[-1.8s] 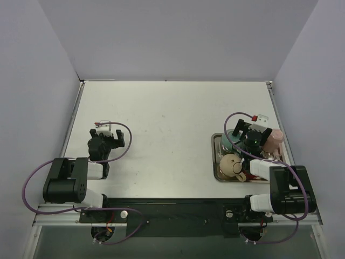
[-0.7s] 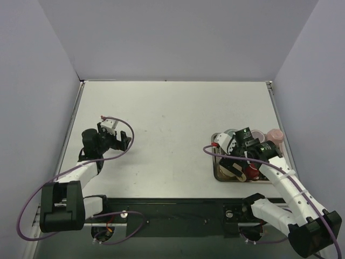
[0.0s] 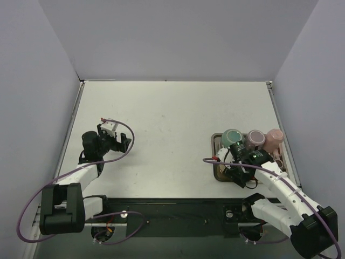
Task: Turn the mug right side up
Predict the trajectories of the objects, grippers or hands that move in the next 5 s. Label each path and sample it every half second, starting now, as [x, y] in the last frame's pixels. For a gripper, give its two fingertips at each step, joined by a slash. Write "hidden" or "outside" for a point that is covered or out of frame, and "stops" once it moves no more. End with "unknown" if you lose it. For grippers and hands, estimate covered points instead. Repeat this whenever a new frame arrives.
beige mug: [232, 166] [228, 163] [225, 160] [224, 155] [211, 144] [183, 132] [171, 126] [150, 123] [115, 134] [111, 128] [112, 126]
left gripper: [102, 127]/[128, 137] [104, 128]/[129, 139] [106, 129]/[131, 141] [111, 128]/[133, 141] [134, 122]/[144, 136] [160, 124]/[160, 137] [162, 124]/[165, 133] [149, 125]/[153, 130] [120, 135]/[123, 140] [112, 130]/[124, 135] [110, 121]/[121, 125]
right gripper: [230, 175]/[243, 186] [232, 171]/[240, 176] [232, 167]/[238, 171] [232, 163]/[237, 166] [217, 155]/[222, 155] [189, 149]/[193, 144] [179, 147]/[187, 149] [192, 143]/[208, 153] [231, 142]/[250, 142] [231, 148]/[244, 148] [235, 149]/[241, 150]

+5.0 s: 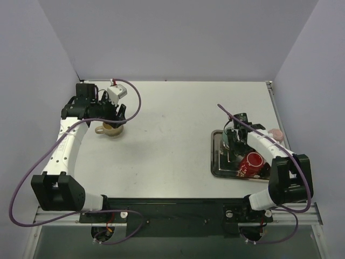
teal mug: [232, 137] [224, 133] [216, 118] [190, 114] [175, 111] [146, 123] [134, 129] [135, 128] [137, 126] stops
lilac mug with black handle: hidden [254, 139] hidden [254, 139] [254, 139] hidden hidden hidden [252, 138] [246, 128] [218, 113]
left gripper: [109, 121]/[121, 125] [126, 119]/[136, 127] [152, 120]/[157, 128] [167, 116]/[170, 124] [169, 115]/[172, 121] [146, 125]/[150, 130] [135, 132]/[139, 136] [136, 128]/[142, 133] [135, 121]/[145, 128] [142, 121]/[152, 129] [155, 119]/[161, 127]
right gripper: [236, 149]/[241, 150] [228, 146]/[233, 147] [216, 133]/[220, 131] [190, 131]/[194, 128] [175, 130]/[179, 127] [215, 134]/[233, 133] [241, 142]/[257, 144] [245, 144]/[256, 147] [247, 145]/[253, 147] [243, 141]/[247, 141] [218, 127]/[222, 125]

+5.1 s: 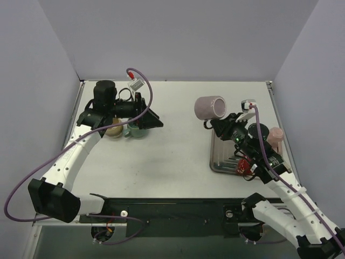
lilac mug with black handle: [210, 109] [165, 110] [143, 105] [105, 143] [104, 147] stops
red mug: [249, 163] hidden [249, 163] [249, 163] [249, 163] [243, 159] [237, 153] [236, 152] [234, 150] [230, 146] [227, 140]
left gripper: [159, 118]/[163, 126] [160, 113]/[163, 119] [145, 112]/[147, 118] [108, 146]/[111, 151] [103, 149]/[112, 155] [102, 147]/[113, 154] [103, 145]/[113, 152] [104, 145]/[115, 151] [105, 145]/[116, 151] [108, 144]/[120, 150] [119, 143]/[130, 151]
right gripper: [210, 123]/[214, 120] [168, 126]/[172, 123] [175, 123]/[185, 135] [225, 144]/[247, 144] [239, 152]/[255, 156] [233, 150]/[249, 156] [224, 145]/[241, 153] [229, 147]/[242, 157] [235, 150]/[242, 158] [236, 150]/[240, 155] [235, 147]/[239, 149]

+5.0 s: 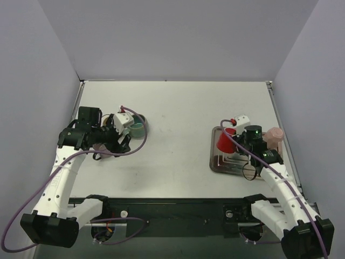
red mug: [227, 141] [212, 121] [188, 114] [172, 113] [145, 123] [129, 141] [126, 148] stops
small brown striped mug: hidden hidden [273, 163] [273, 163] hidden hidden hidden [270, 166] [264, 163] [252, 159] [250, 159]
left gripper: [119, 144]/[129, 151] [146, 130]/[154, 141] [165, 124]/[169, 132] [167, 117]/[171, 122] [142, 128]/[146, 132] [128, 144]/[132, 149] [124, 149]/[132, 155] [122, 146]/[133, 152] stops
right gripper: [236, 147]/[239, 149] [218, 132]/[222, 130] [194, 126]/[198, 123] [177, 126]/[181, 123] [202, 132]/[214, 133] [235, 138]/[262, 145] [264, 152]/[295, 166] [270, 159]/[283, 168] [268, 156]/[273, 164] [261, 151]/[266, 161] [259, 152]/[263, 159]

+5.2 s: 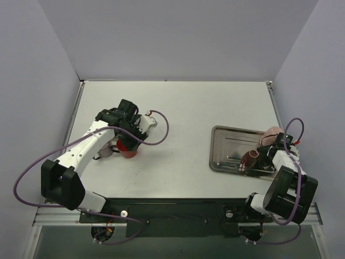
small brown striped mug: [250, 159] [229, 155] [203, 149] [178, 143] [166, 136] [147, 136] [143, 141] stops
tall pink mug: [272, 139] [272, 139] [272, 139] [272, 139] [272, 139] hidden [272, 139] [270, 138] [266, 138] [259, 138] [239, 135]
left gripper: [123, 144]/[134, 150] [135, 141]/[143, 150] [150, 138]/[154, 150] [163, 137]/[164, 148] [160, 137]/[163, 142] [146, 138]/[150, 142] [141, 143]/[145, 147] [140, 146]/[148, 152] [140, 144]/[150, 148] [140, 144]/[150, 149] [148, 144]/[160, 151]
right gripper: [259, 152]/[261, 159] [232, 145]/[238, 153] [200, 135]/[209, 145] [171, 127]/[182, 138] [178, 121]/[192, 134] [250, 127]/[274, 146] [275, 140]/[278, 154] [274, 145]/[276, 154] [272, 145]/[274, 150] [269, 139]/[271, 143] [245, 123]/[248, 130]

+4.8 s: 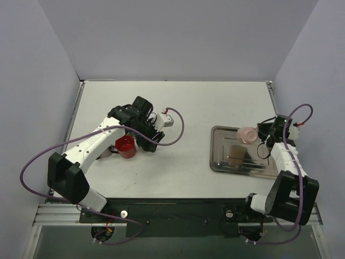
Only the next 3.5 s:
tall pink mug: [247, 135] [223, 136] [198, 136] [185, 134] [164, 136] [130, 158] [122, 164] [122, 165]
left gripper: [143, 146]/[154, 152] [159, 139]/[168, 147] [175, 129]/[179, 138] [175, 129]/[179, 135] [158, 135]/[162, 141] [126, 160]/[130, 166] [110, 156]/[120, 162] [86, 142]/[110, 142]
right gripper: [257, 126]/[259, 133] [225, 120]/[230, 128] [195, 118]/[203, 128] [189, 116]/[200, 127] [206, 126]/[221, 134] [213, 139]/[241, 144] [225, 143]/[254, 153] [231, 140]/[261, 155]

